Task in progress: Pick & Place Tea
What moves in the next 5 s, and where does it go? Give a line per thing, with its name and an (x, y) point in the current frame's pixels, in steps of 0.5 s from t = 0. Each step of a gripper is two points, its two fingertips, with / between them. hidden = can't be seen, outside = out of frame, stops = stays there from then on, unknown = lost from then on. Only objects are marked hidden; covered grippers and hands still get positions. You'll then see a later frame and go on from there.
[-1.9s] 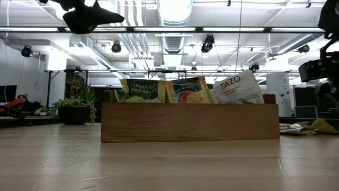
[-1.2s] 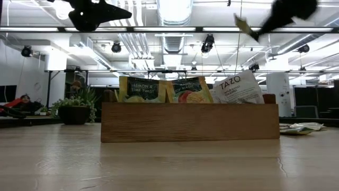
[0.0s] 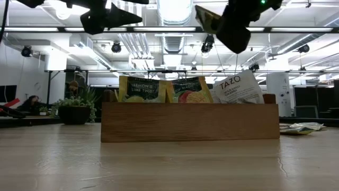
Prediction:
yellow-green lemon tea packet: (209, 20) (204, 19) (199, 17) (197, 14) (197, 9) (196, 7) (195, 4) (159, 2) (154, 1) (173, 1) hidden
robot's left gripper: (141, 12)/outside (161, 7)/outside outside outside (177, 1)/outside (178, 1)/outside (179, 1)/outside (180, 0)/outside outside outside outside
robot's right gripper: (216, 27)/(216, 27) (208, 29)/(208, 29) (207, 27)/(207, 27) (206, 18)/(206, 18) (205, 14)/(205, 14) (205, 12)/(205, 12) (205, 12)/(205, 12) (169, 16)/(169, 16) outside (182, 0)/(182, 0) outside

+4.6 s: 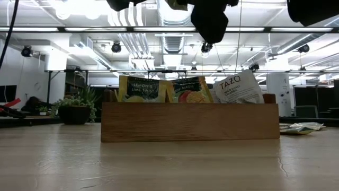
yellow-green lemon tea packet: (177, 1) hidden hidden hidden (198, 16) (203, 5) (202, 1) (201, 0) (200, 0) (191, 1) hidden
robot's right gripper: (183, 2)/(183, 2) outside outside outside (216, 26)/(216, 26) (212, 2)/(212, 2) outside outside outside outside outside

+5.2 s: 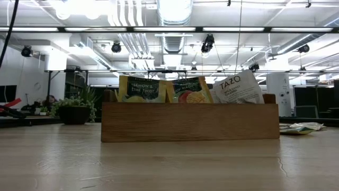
yellow-green lemon tea packet: hidden hidden hidden hidden hidden hidden (192, 1) (176, 2) (172, 1) stops

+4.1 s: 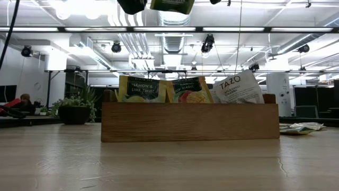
yellow-green lemon tea packet: (173, 1) (172, 1) (172, 0) (169, 0) (158, 2) (133, 29) (157, 70) (151, 82) (148, 85) (145, 88) (142, 92)
robot's left gripper: outside outside outside outside outside outside (166, 37)/(166, 37) (161, 50)/(161, 50) (158, 50)/(158, 50) (157, 54)/(157, 54) (156, 59)/(156, 59)

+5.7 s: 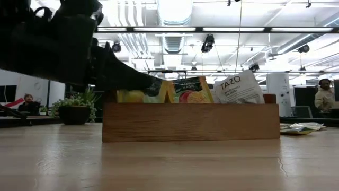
yellow-green lemon tea packet: (141, 101) (147, 99) stops
yellow-green tea packet: (297, 131) (297, 131) (297, 131) (297, 131) (297, 131) (297, 131) (297, 131) (294, 127) (280, 104) (266, 81) (246, 58)
wooden tea box: (191, 120) (199, 120) stops
robot's left gripper: (151, 73)/(151, 73) (155, 74)/(156, 74) (151, 52)/(156, 47) outside outside outside outside outside stops
robot's right gripper: outside outside outside outside outside outside (266, 30)/(265, 30) (294, 68)/(279, 69) (307, 121)/(289, 119) (304, 134)/(302, 133) (251, 53)/(251, 52)

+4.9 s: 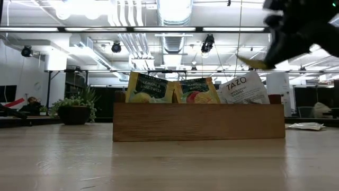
yellow-green tea packet: (254, 63) (214, 37) (189, 22) (188, 20) (187, 15) (186, 10) (183, 6) (177, 4) (172, 3) (166, 7) (159, 20)
robot's left gripper: outside outside outside (171, 5)/outside (180, 4)/outside outside outside outside outside outside outside
robot's right gripper: (261, 69)/(261, 69) (217, 14)/(218, 13) (195, 36)/(196, 35) (195, 26)/(195, 25) (193, 17)/(193, 16) (192, 15)/(192, 14) (189, 8)/outside (201, 10)/outside outside outside outside

